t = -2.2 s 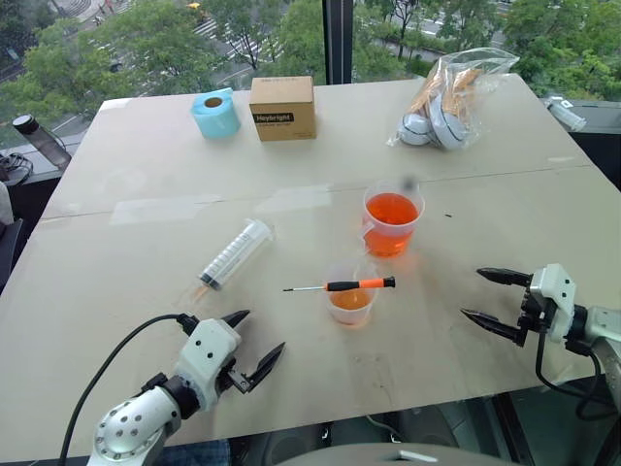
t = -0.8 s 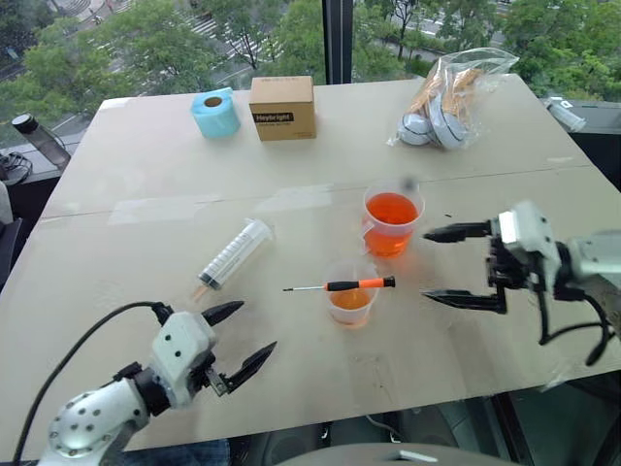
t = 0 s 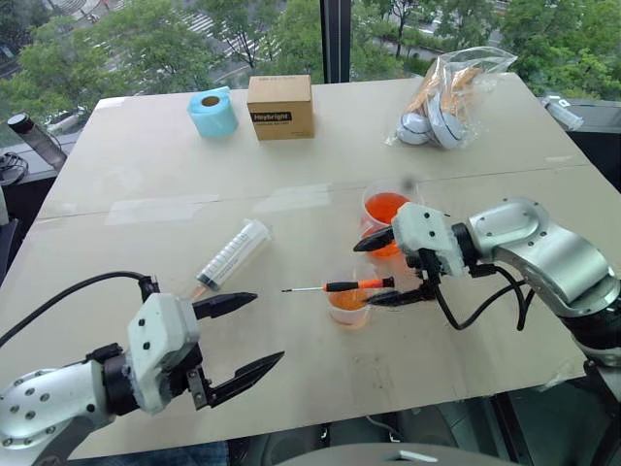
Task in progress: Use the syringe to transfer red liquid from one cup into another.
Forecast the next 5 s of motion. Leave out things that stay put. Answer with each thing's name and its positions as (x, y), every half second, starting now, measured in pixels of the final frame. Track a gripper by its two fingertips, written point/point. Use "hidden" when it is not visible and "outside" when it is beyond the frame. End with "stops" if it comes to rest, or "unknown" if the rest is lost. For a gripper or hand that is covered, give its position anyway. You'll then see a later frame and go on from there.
orange and black screwdriver: (340, 285) (340, 285) (340, 285) (340, 284) (339, 277) (389, 219) (480, 164) (507, 192) hidden hidden hidden
large clear plastic syringe: (232, 258) (232, 258) (232, 258) (232, 258) (232, 258) (232, 258) (232, 258) (232, 258) (232, 258) (232, 255) (221, 247)
left gripper: (258, 295)/(285, 351) (256, 293)/(284, 347) (256, 295)/(284, 349) (255, 296)/(282, 351) (255, 295)/(282, 350) (266, 269)/(294, 324) (278, 225)/(310, 275) (256, 208)/(288, 250) (237, 214)/(268, 241) (232, 230)/(260, 251) (238, 222)/(258, 240)
right gripper: (352, 249)/(362, 301) (347, 261)/(349, 273) (345, 259)/(350, 285) (344, 261)/(351, 297) (344, 265)/(348, 288) (396, 219)/(396, 229) (482, 166)/(476, 174) (474, 160)/(461, 187) (423, 158)/(413, 211) (408, 164)/(399, 220) (410, 166)/(400, 221)

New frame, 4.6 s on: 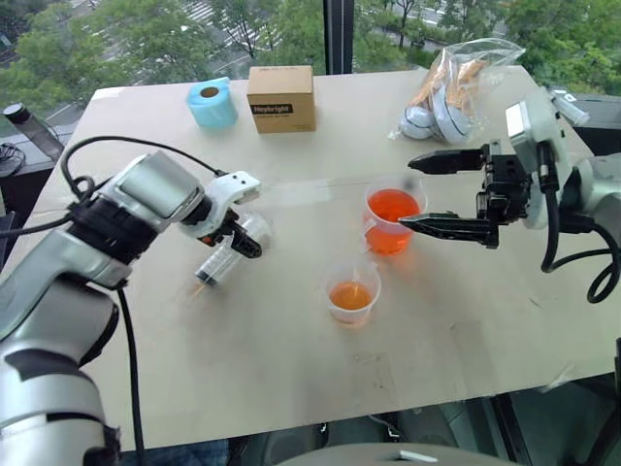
large clear plastic syringe: (232, 254) (218, 245) (244, 149) (328, 153) (412, 158) (414, 162) (415, 164) (416, 167) (418, 169) stops
left gripper: (231, 233)/(259, 254) (240, 219)/(257, 236) (260, 113)/(275, 128) (344, 116)/(360, 134) (427, 118)/(446, 140) (430, 123)/(450, 145) (430, 127)/(450, 149) (430, 130)/(449, 152) (433, 132)/(452, 154) (435, 132)/(454, 154) (437, 131)/(457, 152)
right gripper: (408, 164)/(398, 220) (410, 167)/(401, 221) (431, 147)/(417, 198) (446, 97)/(425, 142) (461, 47)/(432, 86) (440, 82)/(418, 111) (434, 101)/(422, 119) (430, 113)/(416, 135) (432, 115)/(412, 147) (435, 116)/(412, 149) (437, 116)/(416, 146)

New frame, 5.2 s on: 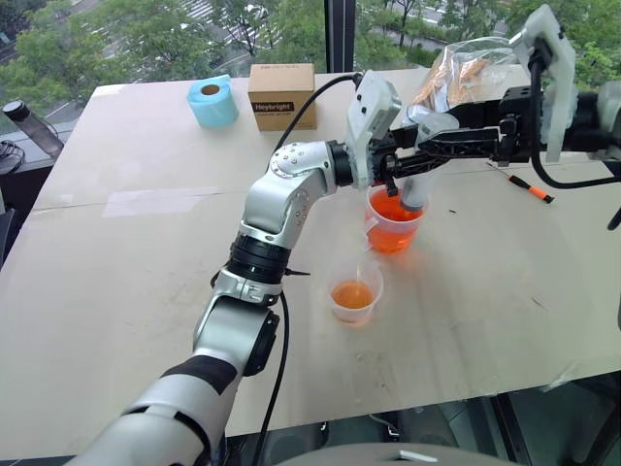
large clear plastic syringe: (422, 167) (422, 169) (422, 171) (420, 173) (417, 176) (412, 177) (408, 167) (410, 165) (413, 164) (409, 143) (405, 122)
left gripper: (438, 130)/(458, 151) (438, 133)/(457, 155) (438, 134)/(457, 156) (435, 136)/(454, 158) (431, 140)/(450, 162) (427, 143)/(445, 165) (419, 138)/(437, 159) (418, 142)/(436, 163) (421, 140)/(439, 161) (418, 115)/(439, 137) (415, 90)/(439, 113)
right gripper: (439, 116)/(417, 146) (439, 111)/(419, 144) (438, 115)/(423, 139) (436, 119)/(423, 141) (432, 125)/(420, 146) (429, 128)/(417, 149) (425, 118)/(413, 137) (441, 91)/(425, 109) (468, 85)/(446, 105) (474, 137)/(453, 160) (481, 189)/(459, 215)

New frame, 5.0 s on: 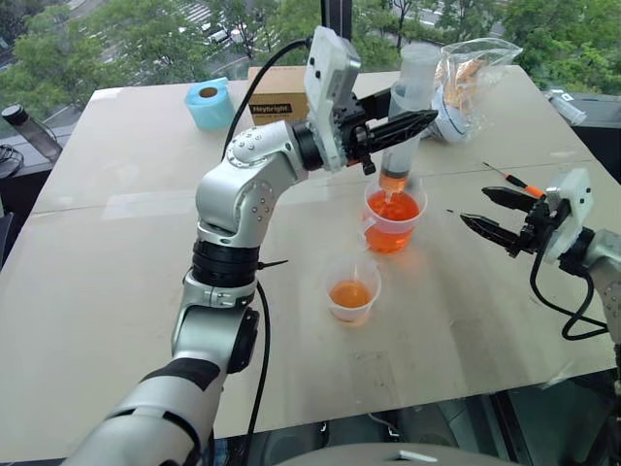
large clear plastic syringe: (405, 122) (392, 112) (374, 166) (364, 224) (367, 233) (367, 243) (365, 245) (366, 233) (312, 198) (218, 249) (208, 264)
left gripper: (415, 90)/(439, 113) (396, 78)/(423, 97) (382, 139)/(409, 169) (372, 199)/(394, 229) (374, 208)/(396, 237) (377, 213)/(397, 241) (375, 210)/(397, 237) (374, 195)/(398, 221) (320, 160)/(346, 183) (228, 212)/(254, 230) (221, 254)/(254, 276)
right gripper: (481, 189)/(459, 215) (491, 179)/(471, 204) (495, 134)/(477, 159) (446, 111)/(443, 136) (401, 161)/(400, 171) (392, 199)/(391, 205) (405, 217)/(404, 224) (429, 222)/(428, 229) (455, 222)/(448, 246) (470, 236)/(457, 269) (488, 247)/(468, 279)

